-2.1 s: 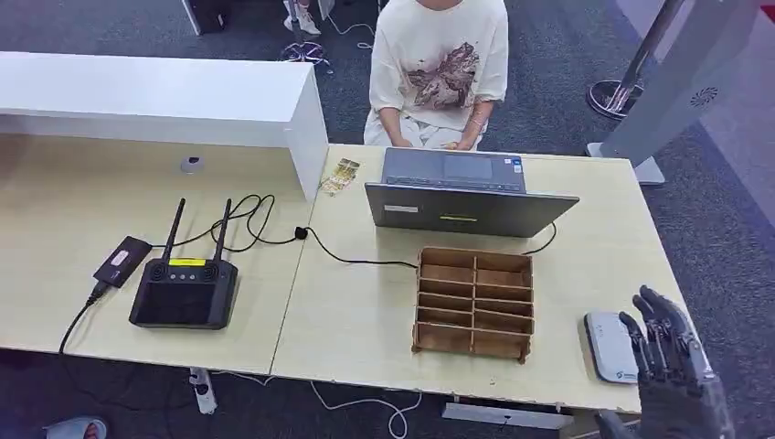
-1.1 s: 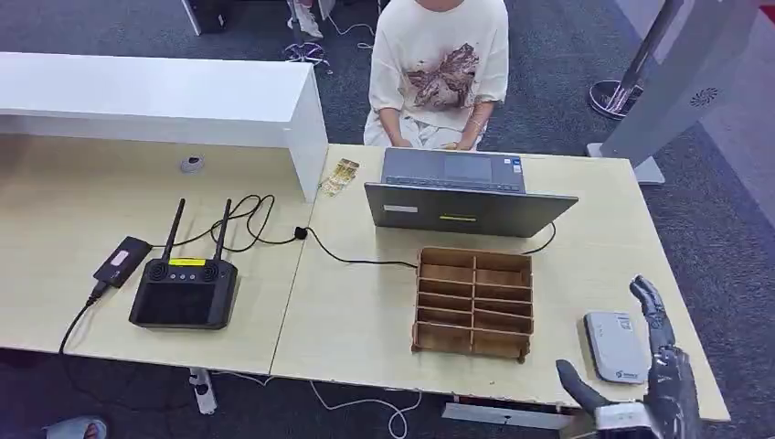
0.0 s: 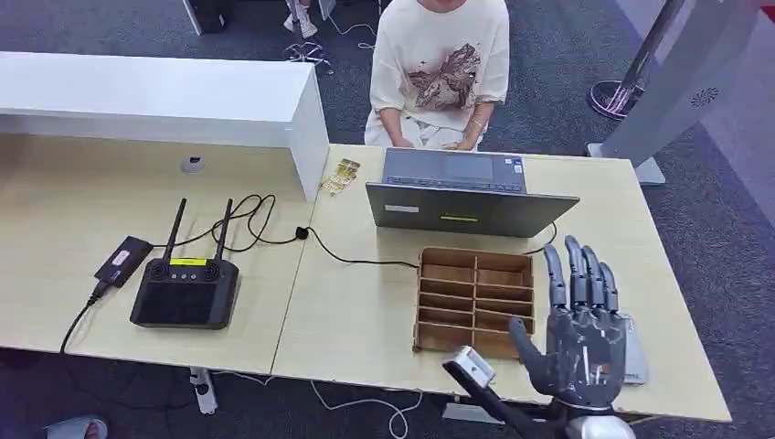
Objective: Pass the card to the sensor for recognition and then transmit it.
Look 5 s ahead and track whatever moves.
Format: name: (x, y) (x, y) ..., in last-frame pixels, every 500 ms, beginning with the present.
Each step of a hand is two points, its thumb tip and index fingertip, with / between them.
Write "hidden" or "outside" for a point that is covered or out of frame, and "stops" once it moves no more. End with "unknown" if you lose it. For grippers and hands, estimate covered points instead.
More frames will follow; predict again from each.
robot hand: (515, 320)/(549, 246) (459, 361)/(451, 289) (461, 363)/(455, 290) (457, 363)/(452, 290) (448, 364)/(442, 291) (448, 365)/(441, 292) (449, 366)/(441, 292) (451, 366)/(443, 292) stops

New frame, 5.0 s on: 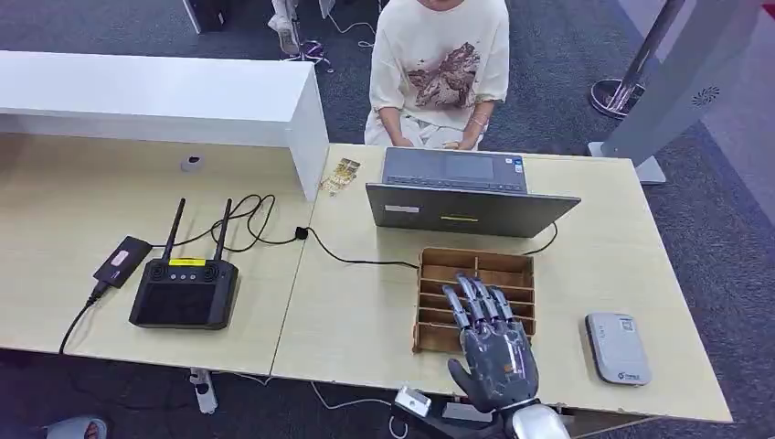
robot hand: (452, 360)/(446, 287) (447, 361)/(442, 288) (443, 360)/(438, 289) (441, 358)/(435, 291) (440, 357)/(435, 292) (447, 354)/(442, 292) (452, 349)/(448, 293) (455, 344)/(451, 302) (458, 336)/(454, 317) (459, 335)/(456, 324) (460, 338)/(456, 327)

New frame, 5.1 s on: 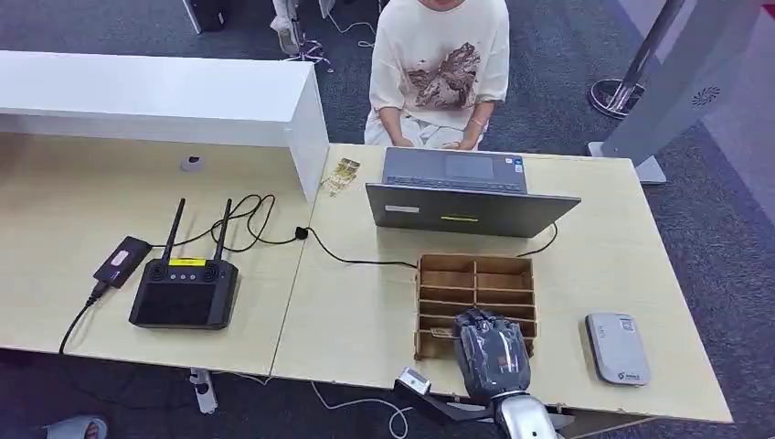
yellow printed card: (448, 334) (448, 334) (442, 326) (438, 321) (438, 321) (438, 321) (440, 317) (442, 313) (442, 312) (440, 307) (440, 301)
robot hand: (460, 338)/(457, 327) (459, 338)/(457, 328) (453, 332)/(450, 323) (451, 329)/(448, 320) (451, 329)/(448, 320) (451, 329)/(448, 320) (460, 328)/(457, 319) (469, 327)/(465, 318) (472, 326)/(468, 318) (469, 322)/(466, 313) (469, 315)/(466, 307)
human hand on the left: (411, 144)/(408, 152) (411, 144)/(408, 152) (411, 144)/(408, 152) (411, 144)/(408, 152) (411, 144)/(408, 152) (411, 144)/(408, 152) (411, 144)/(408, 152) (411, 144)/(408, 152) (411, 144)/(408, 152) (414, 143)/(413, 150) (422, 140)/(424, 148)

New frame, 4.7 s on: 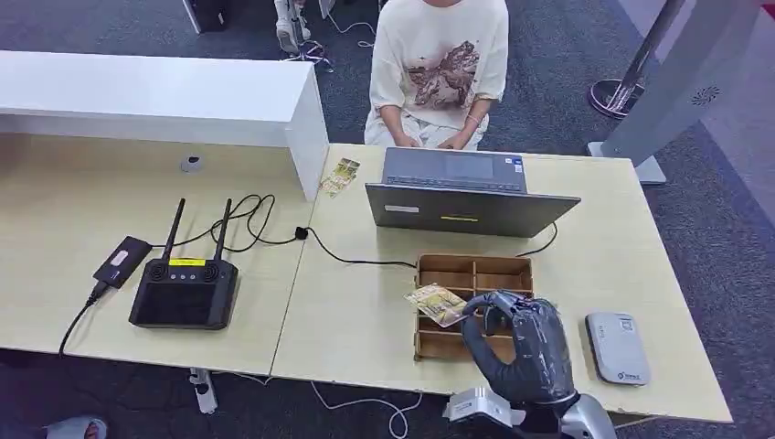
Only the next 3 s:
yellow printed card: (438, 304) (441, 298) (442, 284) (443, 270) (446, 255) (449, 246) (456, 227)
robot hand: (467, 319)/(465, 310) (470, 313)/(466, 304) (471, 298)/(468, 290) (473, 283)/(469, 275) (476, 267)/(472, 260) (479, 259)/(475, 252) (484, 238)/(480, 231)
human hand on the left: (417, 142)/(417, 149) (426, 139)/(429, 147) (424, 139)/(425, 147) (422, 139)/(422, 147) (421, 139)/(421, 146) (424, 116)/(424, 123) (427, 104)/(428, 111)

